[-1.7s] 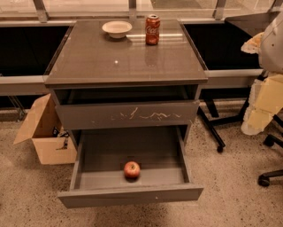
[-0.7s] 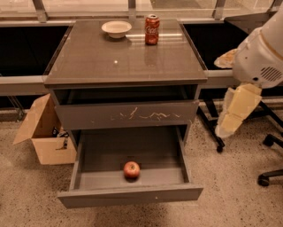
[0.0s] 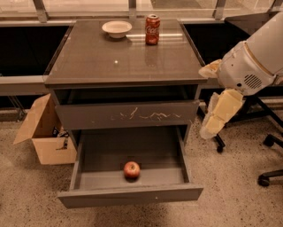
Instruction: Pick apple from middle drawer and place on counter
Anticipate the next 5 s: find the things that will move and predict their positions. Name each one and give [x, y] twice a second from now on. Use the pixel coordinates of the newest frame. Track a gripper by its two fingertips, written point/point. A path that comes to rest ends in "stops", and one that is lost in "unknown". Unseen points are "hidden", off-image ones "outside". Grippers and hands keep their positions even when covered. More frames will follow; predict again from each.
robot gripper with yellow fingers: [199, 72]/[205, 137] [192, 78]/[197, 141] [178, 93]/[185, 154] [168, 105]/[174, 165] [158, 116]/[165, 175] [154, 122]/[160, 177] [150, 129]/[155, 180] [147, 135]/[150, 183] [146, 141]/[147, 185] [142, 141]/[144, 184] [138, 142]/[141, 184]

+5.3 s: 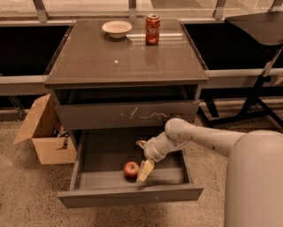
red apple: [132, 170] [132, 170] [132, 170] [132, 170] [132, 170] [132, 170] [130, 165] [130, 163] [132, 157] stops
robot gripper with yellow fingers: [137, 143]/[139, 183] [137, 143]/[140, 183] [137, 144]/[140, 182] [136, 146]/[139, 182] [133, 149]/[136, 182] [131, 151]/[133, 181] [129, 157]/[129, 175] [129, 155]/[130, 173] [130, 149]/[132, 168] [129, 146]/[134, 167] [127, 145]/[132, 168]

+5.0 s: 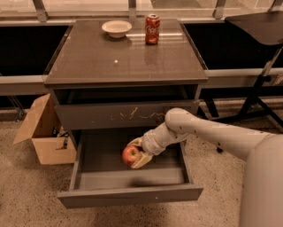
red apple: [132, 156] [134, 153] [136, 150] [139, 141] [148, 125] [154, 111] [154, 106] [159, 87] [162, 68] [146, 58] [145, 57]
robot gripper with yellow fingers: [127, 145]/[132, 168] [129, 141]/[134, 166] [131, 138]/[137, 164] [134, 128]/[139, 155] [141, 113]/[146, 141] [148, 99]/[152, 127] [149, 94]/[152, 122] [155, 75]/[156, 103] [160, 57]/[158, 83] [145, 48]/[143, 72] [144, 47]/[141, 70]

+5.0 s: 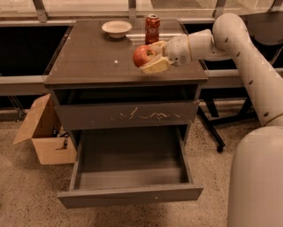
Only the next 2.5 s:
red apple: [145, 57] [141, 53] [137, 48] [135, 49] [133, 52] [131, 56]
robot gripper with yellow fingers: [144, 47]/[141, 70] [140, 44]/[136, 65] [137, 41]/[131, 60] [135, 42]/[129, 61] [134, 45]/[127, 63] [141, 43]/[130, 66]

